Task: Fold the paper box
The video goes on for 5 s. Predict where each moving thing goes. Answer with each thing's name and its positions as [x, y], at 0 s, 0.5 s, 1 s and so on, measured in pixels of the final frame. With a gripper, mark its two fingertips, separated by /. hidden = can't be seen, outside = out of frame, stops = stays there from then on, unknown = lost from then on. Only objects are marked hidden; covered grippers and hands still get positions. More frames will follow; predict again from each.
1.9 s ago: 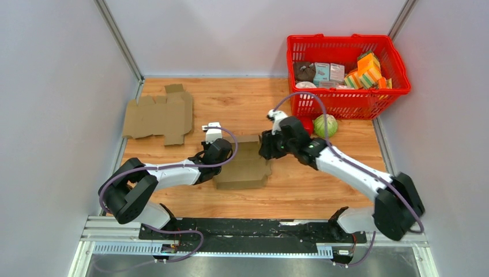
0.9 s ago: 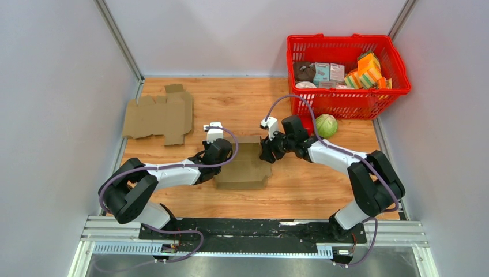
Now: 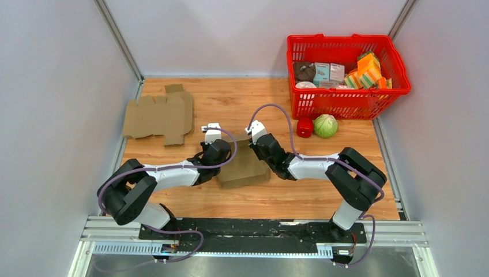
brown cardboard box: [241, 161] [241, 161] [240, 162] [241, 162] [240, 162] [239, 162] [239, 161] [239, 160] [238, 158] [237, 152] [237, 145]
robot's left gripper: [215, 148]/[215, 148] [214, 148]/[214, 148] [214, 148]/[214, 148] [211, 153]/[219, 152] [205, 150]/[215, 148] [214, 149]/[220, 147] [215, 150]/[218, 148] [219, 153]/[230, 156] [247, 176]/[253, 190] [252, 173]/[252, 173] [246, 145]/[246, 145]
robot's right gripper: [256, 145]/[258, 143] [256, 139]/[256, 139] [256, 149]/[272, 144] [250, 126]/[264, 128] [249, 136]/[261, 138] [251, 138]/[259, 140] [255, 138]/[259, 139] [274, 154]/[290, 156] [320, 147]/[340, 158] [320, 154]/[340, 165] [328, 147]/[349, 161]

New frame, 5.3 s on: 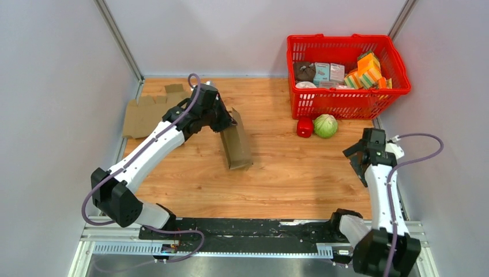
brown cardboard box: [236, 140] [245, 142] [247, 136] [246, 138] [246, 138] [246, 138] [246, 136] [245, 134] [246, 136] stops
robot's left gripper: [237, 123]/[237, 123] [231, 117]/[231, 117] [230, 115]/[233, 106] [218, 107]/[226, 98] [212, 149]/[220, 147] [195, 142]/[204, 141] [183, 149]/[192, 148] [191, 148]/[204, 146] [207, 119]/[214, 118] [215, 112]/[219, 111] [217, 125]/[221, 124]
robot's right gripper: [350, 158]/[364, 179] [367, 178]/[375, 199] [368, 180]/[374, 201] [370, 185]/[372, 192] [359, 182]/[359, 182] [281, 153]/[281, 153] [235, 143]/[235, 143] [245, 134]/[262, 131] [265, 138]/[282, 132] [265, 134]/[281, 130] [257, 134]/[271, 132]

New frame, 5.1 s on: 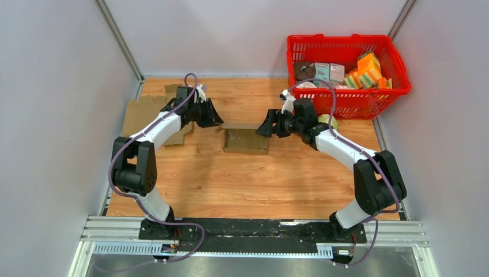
brown cardboard box: [245, 138] [240, 144] [238, 146] [238, 146] [232, 141] [230, 137] [229, 133] [228, 133] [228, 137] [228, 139] [231, 140]
robot's left gripper: [220, 124]/[223, 122] [226, 126]/[230, 124] [194, 133]/[199, 131] [195, 148]/[203, 147] [197, 143]/[209, 142] [193, 131]/[206, 130] [202, 127]/[204, 127] [204, 127]/[204, 127] [205, 128]/[205, 128] stops
robot's right gripper: [256, 132]/[269, 131] [252, 126]/[261, 131] [276, 137]/[292, 136] [265, 147]/[280, 140] [254, 125]/[270, 120] [256, 127]/[269, 123] [256, 132]/[270, 129] [246, 138]/[257, 133] [249, 143]/[256, 139] [253, 139]/[253, 139] [250, 146]/[260, 140]

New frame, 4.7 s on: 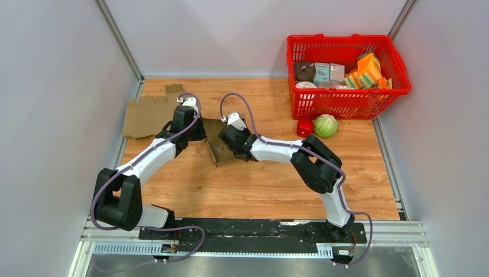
brown cardboard box: [228, 140] [233, 141] [235, 141] [237, 142] [239, 143] [242, 145] [247, 147] [249, 149] [250, 150] [251, 155] [250, 157]
robot's left gripper: [205, 131]/[205, 131] [209, 132]/[209, 132] [209, 133]/[211, 133] [210, 135]/[210, 135] [216, 136]/[216, 136] [219, 134]/[219, 134] [224, 138]/[224, 138] [226, 140]/[226, 140] [226, 143]/[226, 143] [228, 146]/[229, 146] [219, 157]/[231, 157]
robot's right gripper: [251, 139]/[251, 139] [251, 149]/[265, 140] [263, 145]/[277, 138] [252, 129]/[261, 123] [259, 127]/[259, 127] [262, 129]/[262, 129] [266, 135]/[267, 135] [267, 140]/[268, 140] [265, 147]/[274, 147] [281, 141]/[300, 145] [257, 149]/[275, 148]

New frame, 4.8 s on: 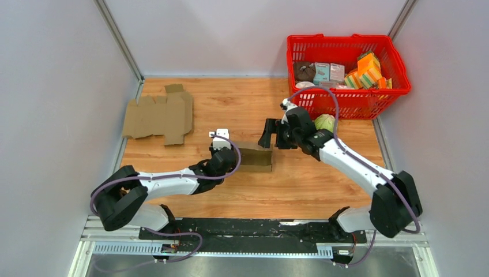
robot's left gripper: [225, 151]/[232, 151] [220, 171]/[231, 174] [213, 150]/[226, 150] [220, 157]/[231, 157] [214, 158]/[224, 159] [199, 156]/[210, 156] [191, 158]/[201, 158] [193, 160]/[204, 160] [194, 161]/[205, 161] [196, 161]/[206, 161] [199, 161]/[209, 161]
robot's right gripper: [259, 143]/[278, 143] [257, 154]/[275, 151] [260, 161]/[278, 158] [261, 165]/[280, 161] [261, 179]/[275, 178] [247, 181]/[261, 164] [251, 173]/[257, 159] [252, 169]/[253, 165] [251, 170]/[253, 165] [249, 175]/[253, 163] [254, 168]/[255, 164]

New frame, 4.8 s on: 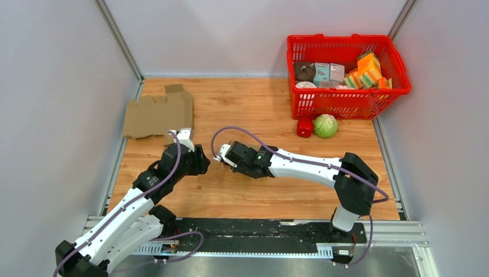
brown cardboard box: [247, 158] [248, 159] [249, 160] [249, 162] [251, 163] [253, 164] [255, 163] [256, 162] [257, 161] [257, 161] [249, 160]
robot's left gripper: [199, 161]/[209, 161] [199, 162]/[209, 162] [214, 152]/[227, 151] [229, 157]/[234, 156] [223, 157]/[235, 156] [227, 162]/[236, 158] [228, 161]/[236, 155] [231, 161]/[238, 154] [230, 164]/[238, 156] [234, 167]/[242, 159] [241, 164]/[245, 157]
robot's right gripper: [253, 169]/[255, 164] [252, 174]/[257, 162] [257, 155]/[273, 146] [266, 163]/[275, 162] [269, 160]/[272, 160] [272, 158]/[274, 159] [274, 158]/[275, 159] [275, 156]/[277, 157] [277, 156]/[278, 157] [277, 156]/[278, 157] [275, 152]/[288, 157]

